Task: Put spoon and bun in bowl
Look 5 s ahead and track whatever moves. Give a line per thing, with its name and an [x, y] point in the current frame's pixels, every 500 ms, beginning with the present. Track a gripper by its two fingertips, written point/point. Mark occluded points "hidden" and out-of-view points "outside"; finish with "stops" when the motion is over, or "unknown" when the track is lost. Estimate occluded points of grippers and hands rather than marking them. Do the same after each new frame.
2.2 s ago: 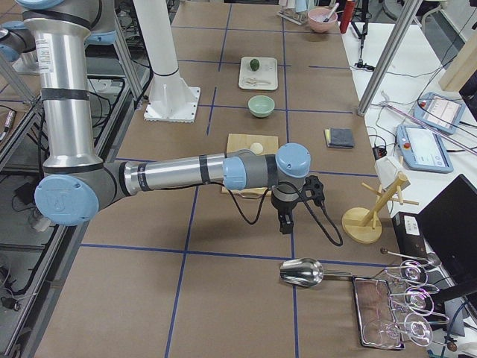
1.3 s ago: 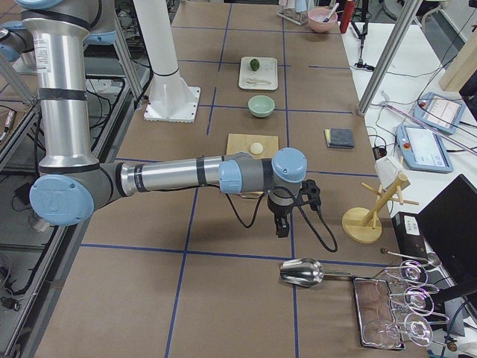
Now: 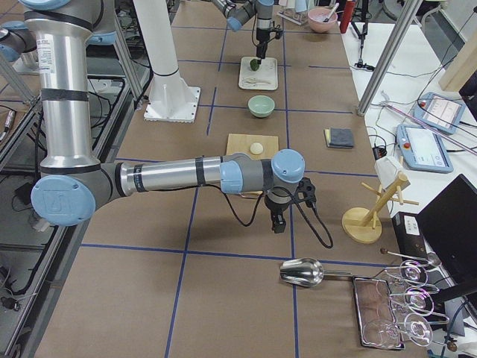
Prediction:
white spoon: [258, 81] [258, 81] [258, 81] [258, 81] [258, 81] [258, 81] [258, 81] [258, 81] [259, 82] [263, 89] [266, 97]
robot's left gripper: [264, 57]/[260, 62] [263, 66]/[260, 73] [266, 71]/[262, 79] [266, 74]/[263, 81] [266, 76]/[264, 83] [266, 78]/[264, 83] [265, 79]/[263, 83] [264, 81]/[263, 82] [266, 82]/[266, 83] [271, 91]/[270, 92] [272, 98]/[271, 99]
robot's right gripper: [270, 204]/[275, 228] [269, 201]/[274, 225] [268, 201]/[273, 225] [268, 200]/[273, 224] [268, 201]/[273, 225] [268, 201]/[272, 225] [267, 202]/[272, 226] [267, 202]/[272, 226] [267, 201]/[272, 226] [267, 197]/[272, 221] [267, 192]/[272, 216]

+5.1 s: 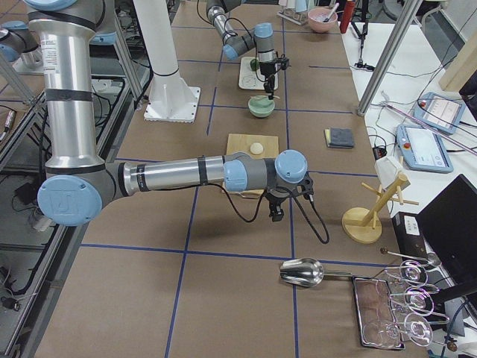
round white bun: [256, 148] hidden hidden hidden [257, 147] [257, 143] [258, 140] [260, 127] [262, 110] stops
robot's left gripper: [272, 98]/[271, 100] [277, 92]/[274, 98] [279, 70]/[275, 76] [288, 49]/[283, 57] [290, 46]/[285, 53] stops
robot's right gripper: [267, 191]/[272, 215] [266, 182]/[271, 205] [270, 154]/[273, 174] [266, 135]/[267, 151] [260, 133]/[258, 148] [258, 139]/[257, 153] [257, 145]/[257, 150] [261, 126]/[260, 128] [268, 101]/[267, 102] [265, 97]/[265, 99] [262, 97]/[260, 102]

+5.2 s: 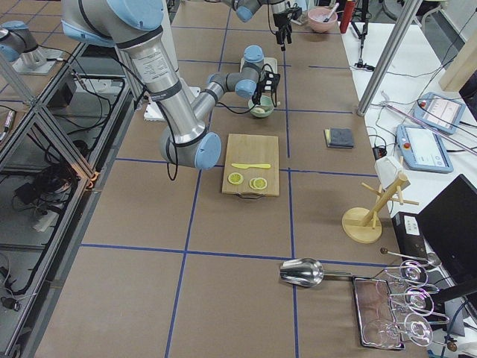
robot's left gripper: [290, 44]/[284, 51] [288, 43]/[282, 50] [288, 33]/[281, 41] [289, 8]/[281, 16] outside/[268, 4] outside/[267, 3] outside/[270, 1] stops
robot's right gripper: [263, 93]/[259, 105] [268, 96]/[262, 111] [273, 135]/[269, 152] [273, 181]/[274, 202] [266, 216]/[268, 241] [266, 217]/[268, 242] [274, 212]/[276, 237] [276, 211]/[278, 236] [277, 213]/[279, 238] [280, 210]/[282, 235] [280, 210]/[282, 235]

